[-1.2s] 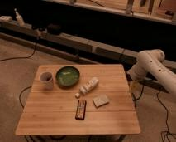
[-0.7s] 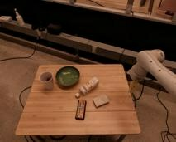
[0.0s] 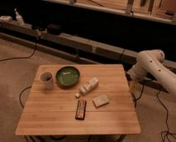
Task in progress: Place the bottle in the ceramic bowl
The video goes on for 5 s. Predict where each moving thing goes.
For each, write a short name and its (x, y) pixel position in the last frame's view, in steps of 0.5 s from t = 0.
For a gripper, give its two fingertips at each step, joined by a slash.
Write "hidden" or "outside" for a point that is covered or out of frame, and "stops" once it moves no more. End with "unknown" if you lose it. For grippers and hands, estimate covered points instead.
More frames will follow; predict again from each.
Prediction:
robot's right gripper: (131, 77)/(132, 94) (131, 77)/(132, 94) (131, 77)/(132, 94) (122, 75)/(128, 92) (122, 75)/(128, 92) (122, 75)/(128, 92) (121, 75)/(128, 92) (120, 75)/(127, 91) (105, 70)/(109, 85) (104, 69)/(107, 85) (100, 71)/(106, 87)

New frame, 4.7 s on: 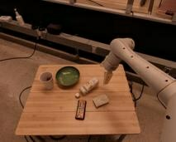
white plastic bottle: (88, 87) (88, 87) (88, 87) (88, 87) (88, 87) (86, 88) (82, 87) (80, 84) (83, 80) (82, 73) (76, 70)
robot's right gripper: (103, 70)/(107, 86) (100, 71)/(107, 87) (95, 76)/(99, 90) (94, 76)/(93, 89) (95, 79)/(94, 92) (93, 83)/(93, 91) (91, 85)/(91, 86) (91, 84)/(92, 85) (95, 80)/(95, 81) (92, 73)/(92, 77) (86, 67)/(85, 76)

